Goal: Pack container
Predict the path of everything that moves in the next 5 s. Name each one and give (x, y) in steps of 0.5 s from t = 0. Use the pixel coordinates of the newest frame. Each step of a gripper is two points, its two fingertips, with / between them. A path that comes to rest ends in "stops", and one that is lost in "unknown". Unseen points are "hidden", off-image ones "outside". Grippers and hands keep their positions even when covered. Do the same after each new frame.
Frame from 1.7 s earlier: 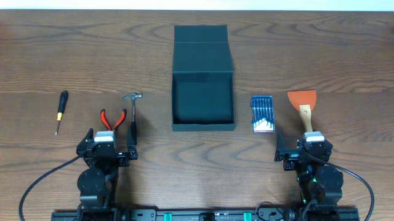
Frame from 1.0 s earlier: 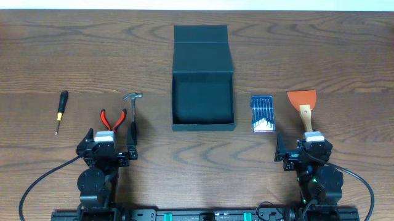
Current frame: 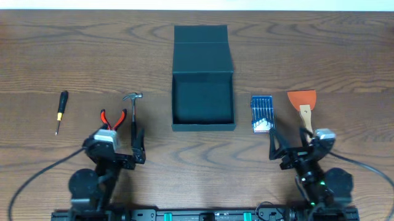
orange scraper with wooden handle: (303, 112) (303, 112) (303, 112) (303, 112) (303, 112) (303, 111) (302, 104) (288, 87) (239, 91) (199, 95) (199, 96)
left gripper: (105, 125)/(143, 128) (93, 110)/(130, 108) (84, 98)/(120, 92) (88, 99)/(123, 93) stops
right gripper: (272, 129)/(303, 127) (276, 97)/(311, 96) (281, 74)/(320, 74) (295, 90)/(332, 91) (294, 104)/(330, 106) (294, 105)/(323, 107) (299, 102)/(306, 102) (287, 84)/(293, 85) (243, 88)/(246, 92) (209, 91)/(210, 95) (214, 88)/(217, 81)

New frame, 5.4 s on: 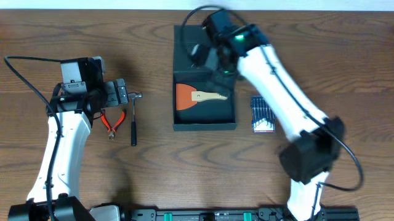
blue precision screwdriver set: (263, 114) (263, 114) (263, 114) (260, 95) (235, 79) (205, 102) (209, 110) (209, 114) stops
left gripper: (91, 101)/(125, 95) (91, 101)/(125, 95) (91, 101)/(125, 95) (91, 101)/(125, 95) (91, 101)/(125, 95) (91, 101)/(125, 95) (91, 101)/(125, 95) (92, 99)/(126, 93) (115, 105)/(154, 106) (120, 105)/(151, 106) (127, 105)/(144, 105)
right gripper: (219, 86)/(223, 69) (257, 83)/(300, 83) (250, 104)/(284, 104) (250, 89)/(274, 87) (231, 82)/(246, 70) (210, 111)/(210, 91) (211, 118)/(209, 100) (206, 103)/(207, 78) (226, 49)/(263, 38) (255, 43)/(296, 41) (272, 42)/(314, 44)

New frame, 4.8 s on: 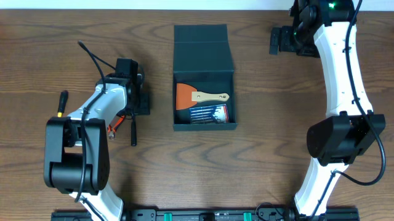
small claw hammer: (133, 118) (137, 117) (129, 91) (182, 84) (198, 90) (200, 91) (201, 94) (202, 97) stops
left gripper: (122, 105)/(148, 105) (134, 104)/(139, 104) (130, 81)/(135, 82) (195, 83)/(196, 87) (210, 90)/(211, 94) (210, 89)/(211, 95) (209, 89)/(213, 99) (193, 79)/(201, 93) (123, 76)/(146, 85) (95, 101)/(119, 102) (100, 108)/(125, 112)

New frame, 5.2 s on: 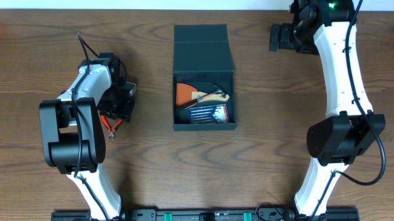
red-handled pliers: (113, 123) (112, 124) hidden hidden hidden hidden hidden hidden (190, 91) stops
black and yellow screwdriver: (61, 111) (61, 111) (61, 111) (61, 111) (61, 111) (61, 111) (61, 111) (61, 111) (62, 111) (73, 109) (119, 78)
left gripper: (102, 110)/(127, 115) (103, 112)/(125, 116) (146, 103)/(159, 112) (204, 91)/(208, 106) (205, 85)/(209, 103) (188, 80)/(195, 99) (141, 86)/(155, 99) (93, 93)/(114, 99) (53, 100)/(78, 100) (71, 97)/(77, 97) (132, 68)/(138, 71)

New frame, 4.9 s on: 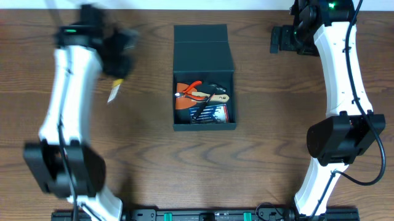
black and yellow screwdriver: (119, 78) hidden hidden (199, 88) (199, 88) (200, 89) (200, 89) (201, 89) (201, 89) (201, 89) (198, 86)
left gripper: (120, 66)/(126, 68) (212, 84)/(214, 90) (208, 83)/(210, 91) (175, 55)/(181, 67) (145, 43)/(149, 45) (162, 57)/(163, 59) (170, 59)/(171, 61) (172, 59)/(173, 61) (171, 59)/(173, 62) (173, 54)/(173, 56) (169, 54)/(170, 56)
right gripper: (273, 40)/(314, 42) (273, 41)/(314, 43) (273, 42)/(314, 45) (271, 33)/(298, 35) (258, 40)/(262, 42) (241, 52)/(243, 54) (236, 51)/(237, 53) (236, 52)/(238, 54) (240, 55)/(242, 58) (234, 51)/(236, 54) (229, 49)/(230, 52)

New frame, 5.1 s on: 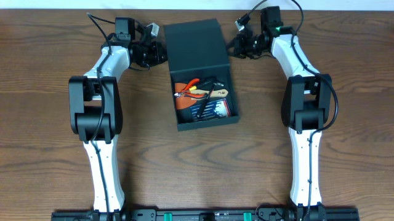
dark green box with hinged lid: (201, 75) (201, 65) (204, 74) (208, 98) stops
left gripper: (167, 54)/(169, 56) (167, 44)/(168, 47) (165, 44)/(166, 47) (161, 64)/(162, 67) (174, 81)/(177, 83) (180, 93)/(184, 94) (158, 87)/(164, 90) (57, 135)/(94, 139) (13, 172)/(63, 168) (15, 171)/(78, 175) (15, 171)/(78, 175)
right gripper: (228, 48)/(229, 52) (230, 40)/(231, 43) (241, 23)/(242, 27) (258, 32)/(261, 35) (243, 67)/(246, 68) (232, 91)/(236, 90) (241, 66)/(248, 65) (306, 103)/(335, 105) (370, 130)/(393, 141) (352, 135)/(393, 131) (337, 144)/(392, 130)

